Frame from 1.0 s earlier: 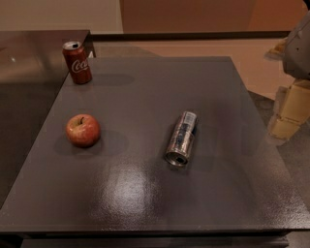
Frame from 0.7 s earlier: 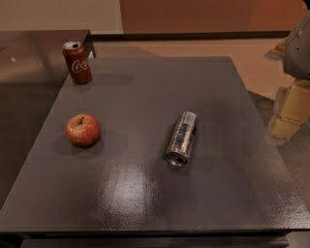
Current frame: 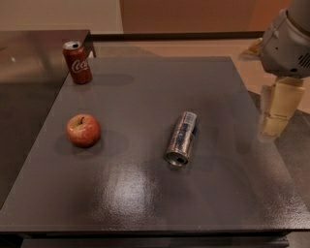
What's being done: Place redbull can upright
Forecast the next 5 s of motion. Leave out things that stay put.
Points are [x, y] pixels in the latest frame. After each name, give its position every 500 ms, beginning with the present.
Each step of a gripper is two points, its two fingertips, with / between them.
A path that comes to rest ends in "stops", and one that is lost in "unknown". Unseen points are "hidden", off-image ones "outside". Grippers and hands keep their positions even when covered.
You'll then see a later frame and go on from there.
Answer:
blue and silver Red Bull can: [182, 139] [182, 139] [182, 139] [182, 139] [182, 139] [182, 139] [182, 139] [179, 133] [174, 121] [175, 112] [177, 108]
robot gripper with cream fingers: [239, 57]/[263, 140] [199, 67]/[245, 142] [165, 79]/[229, 148] [148, 102]/[223, 155] [141, 123]/[222, 161] [151, 134]/[210, 161] [160, 146]/[198, 161] [160, 140]/[188, 152] [155, 126]/[178, 140] [157, 108]/[173, 127] [163, 100]/[171, 119]

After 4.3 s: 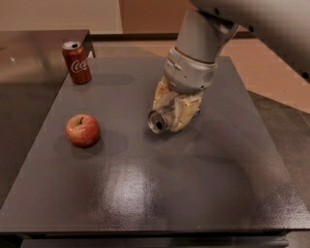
blue and silver Red Bull can: [175, 113] [176, 109] [178, 105] [178, 102] [176, 102] [176, 103] [178, 104] [183, 105] [185, 108] [185, 109] [186, 111]
robot gripper with cream fingers: [155, 110]/[173, 130] [161, 102]/[172, 122] [166, 94]/[171, 113] [170, 88]/[169, 106] [170, 88]/[168, 104] [172, 90]/[170, 103] [176, 92]/[172, 105] [181, 93]/[177, 107] [183, 96]/[180, 110] [183, 97]/[180, 112] [180, 90]/[185, 122]

